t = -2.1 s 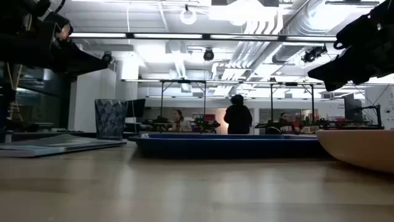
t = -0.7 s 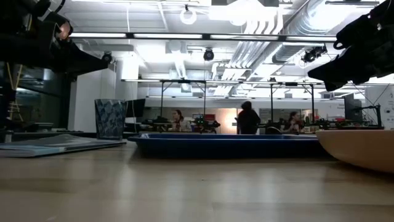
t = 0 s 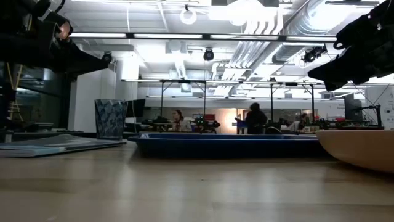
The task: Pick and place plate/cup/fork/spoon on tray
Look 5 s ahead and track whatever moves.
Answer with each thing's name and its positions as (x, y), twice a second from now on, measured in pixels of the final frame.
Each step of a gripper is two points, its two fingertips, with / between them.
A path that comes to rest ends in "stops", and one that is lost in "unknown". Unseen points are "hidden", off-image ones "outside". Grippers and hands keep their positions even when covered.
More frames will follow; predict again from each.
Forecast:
robot's left gripper: (108, 67)/(108, 67) (108, 67)/(108, 67) (108, 67)/(108, 67) (108, 67)/(108, 67) (108, 67)/(108, 67) (108, 67)/(108, 67) (109, 56)/(109, 56) (110, 45)/(110, 45) (109, 48)/(109, 48) (116, 35)/(116, 35) (155, 95)/(155, 95)

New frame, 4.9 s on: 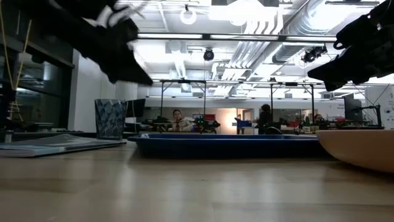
blue patterned cup: (110, 119) (110, 119) (106, 119) (104, 119) (103, 119) (103, 119) (103, 119) (103, 119) (99, 117) (113, 117) (132, 117)
blue tray: (259, 146) (259, 146) (246, 145) (233, 144) (228, 143) stops
robot's left gripper: (152, 86)/(152, 86) (160, 126)/(160, 126) (150, 136)/(150, 136) (155, 132)/(155, 132) (167, 93)/(167, 93) (126, 65)/(128, 65) (110, 91)/(116, 91) (102, 112)/(108, 115) (102, 115)/(103, 116) (147, 79)/(147, 79) (159, 107)/(159, 108)

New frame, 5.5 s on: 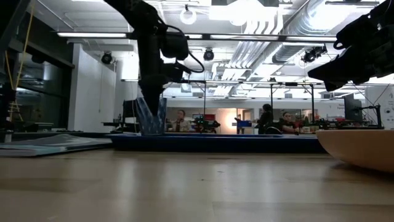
robot's left gripper: (152, 113)/(152, 113) (157, 113)/(157, 113) (159, 112)/(160, 113) (170, 88)/(173, 87) (194, 57)/(198, 52) (157, 10)/(158, 2) (144, 29)/(143, 22) stops
robot's right gripper: (309, 76)/(309, 76) (309, 76)/(309, 76) (309, 76)/(309, 76) (309, 76)/(309, 76) (310, 76)/(309, 76) (309, 76)/(309, 76) (307, 67)/(307, 67) (299, 36)/(299, 36) (293, 42)/(293, 45) (297, 100)/(310, 100) (306, 133)/(318, 131)

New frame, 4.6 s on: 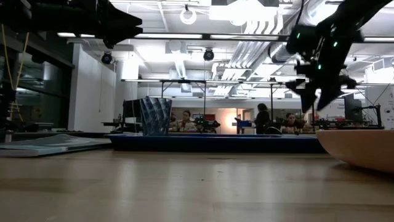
robot's right gripper: (305, 113)/(319, 111) (303, 134)/(315, 133) (306, 137)/(314, 135) (306, 138)/(313, 136) (305, 142)/(313, 139) (309, 142)/(311, 141) (310, 140)/(310, 140) (304, 117)/(304, 117) (306, 135)/(310, 134) (303, 140)/(315, 137) (299, 141)/(311, 139)

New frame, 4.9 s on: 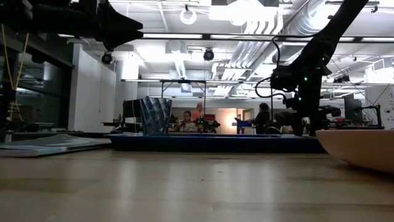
wooden-handled spoon: hidden hidden hidden (302, 131) (286, 118) (286, 129) (283, 138) stops
robot's right gripper: (299, 141)/(311, 139) (297, 143)/(309, 142) (303, 143)/(304, 143) (302, 130)/(302, 130) (276, 117)/(277, 117) (286, 130)/(287, 130) (283, 141)/(286, 141) (281, 141)/(291, 140) (275, 103)/(283, 104) (390, 93)/(379, 99) outside/(393, 134)

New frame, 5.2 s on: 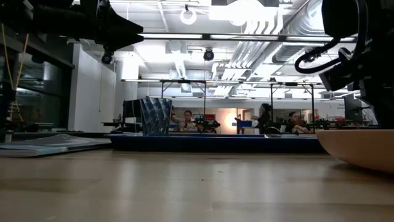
peach plate: (364, 150) (364, 150) (357, 126) (299, 88) (221, 95) (215, 116) (215, 119) (213, 122) (209, 127) (210, 130) (211, 132)
robot's left gripper: (144, 39)/(143, 31) (144, 39)/(143, 31) (144, 39)/(143, 31) (144, 39)/(143, 31) (144, 38)/(143, 30) (144, 38)/(143, 30) (144, 38)/(143, 30) (137, 19)/(134, 9) (138, 27)/(136, 18) stops
robot's right gripper: outside outside/(393, 143) outside (323, 74)/(323, 74) (258, 87)/(258, 87) (252, 118)/(252, 118) (254, 119)/(254, 119) (254, 119)/(255, 120) (246, 114)/(252, 116) (223, 96)/(228, 99) (201, 119)/(205, 120)

